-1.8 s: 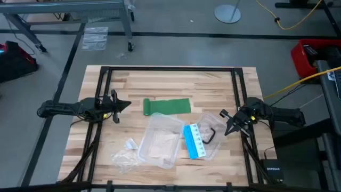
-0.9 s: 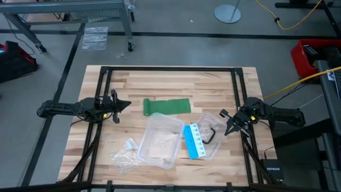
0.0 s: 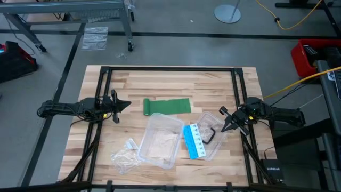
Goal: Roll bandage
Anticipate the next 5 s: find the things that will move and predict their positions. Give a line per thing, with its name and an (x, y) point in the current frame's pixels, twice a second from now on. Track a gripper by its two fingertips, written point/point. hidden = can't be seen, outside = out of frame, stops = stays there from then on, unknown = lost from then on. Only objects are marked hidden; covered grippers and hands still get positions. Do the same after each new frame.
robot's left gripper: (132, 103)/(132, 103) (132, 103)/(132, 103) (131, 100)/(131, 100) (128, 96)/(128, 96) (129, 90)/(130, 92) (134, 89)/(136, 90) (139, 95)/(143, 95) (139, 103)/(144, 102) stops
robot's right gripper: (222, 132)/(221, 132) (217, 125)/(216, 125) (215, 120)/(215, 120) (215, 107)/(215, 107) (212, 100)/(212, 96) (206, 95)/(207, 93) (198, 97)/(200, 94) (193, 104)/(195, 101) (191, 105)/(193, 102) stops

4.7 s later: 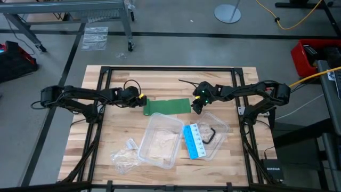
robot's left gripper: (142, 104)/(146, 103) (140, 103)/(143, 102) (141, 105)/(141, 105) (148, 108)/(148, 108) (152, 107)/(152, 107) (151, 103)/(152, 103) (151, 103)/(151, 103) (151, 103)/(151, 103) (150, 104)/(150, 104) (149, 106)/(149, 106) (154, 107)/(154, 107)

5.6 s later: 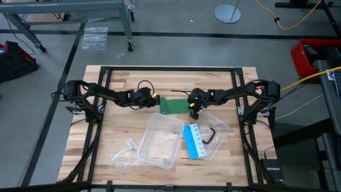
green bandage: (175, 106) (175, 106) (176, 106) (178, 106) (178, 106) (178, 106) (179, 106) (181, 106) stops
robot's left gripper: (160, 103)/(161, 103) (159, 104)/(159, 104) (159, 107)/(159, 107) (167, 104)/(167, 104) (167, 102)/(167, 102) (163, 99)/(163, 99) (161, 108)/(161, 108) (171, 105)/(171, 105) (175, 99)/(175, 99) (170, 97)/(170, 97) (165, 102)/(165, 102)

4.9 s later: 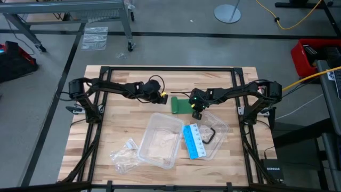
robot's left gripper: (165, 102)/(165, 102) (167, 105)/(167, 105) (170, 105)/(170, 105) (179, 105)/(179, 105) (182, 100)/(182, 100) (177, 97)/(177, 97) (172, 105)/(172, 105) (176, 107)/(176, 107) (182, 103)/(182, 103) (184, 99)/(185, 99) (188, 99)/(188, 99)

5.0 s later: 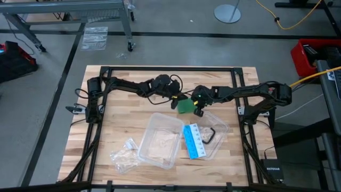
green bandage: (187, 105) (187, 105) (188, 105) (188, 105) (188, 105) (188, 105) (188, 105) (185, 104) (180, 104) (176, 103) (168, 106)
robot's left gripper: (188, 99)/(188, 99) (192, 91)/(192, 96) (187, 96)/(186, 102) (183, 101)/(180, 107) (181, 102)/(176, 105) (184, 101)/(180, 104) (182, 103)/(178, 105) (189, 103)/(185, 105) (184, 98)/(181, 100) (173, 103)/(170, 104) (162, 108)/(160, 110)
robot's right gripper: (194, 103)/(194, 103) (198, 100)/(198, 100) (203, 94)/(203, 94) (205, 92)/(205, 92) (205, 92)/(205, 92) (205, 92)/(205, 92) (205, 92)/(205, 92) (205, 92)/(205, 92) (205, 92)/(205, 92) (202, 94)/(202, 93) (188, 100)/(188, 100)

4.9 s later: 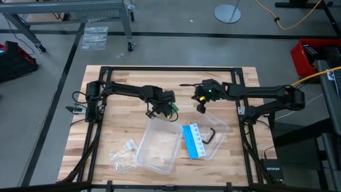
clear plastic container: (159, 146) (159, 146) (159, 146) (159, 146) (159, 148) (159, 150) (158, 152) (158, 153) (158, 156) (158, 156) (157, 158)
robot's left gripper: (164, 108)/(162, 110) (161, 109)/(159, 111) (162, 109)/(160, 111) (163, 110)/(161, 112) (163, 113)/(161, 115) (166, 109)/(164, 111) (162, 110)/(159, 113) (162, 112)/(159, 116) (162, 108)/(160, 112) (163, 109)/(162, 111) (161, 116)/(161, 116)
robot's right gripper: (191, 99)/(191, 98) (179, 108)/(179, 108) (175, 110)/(175, 110) stops

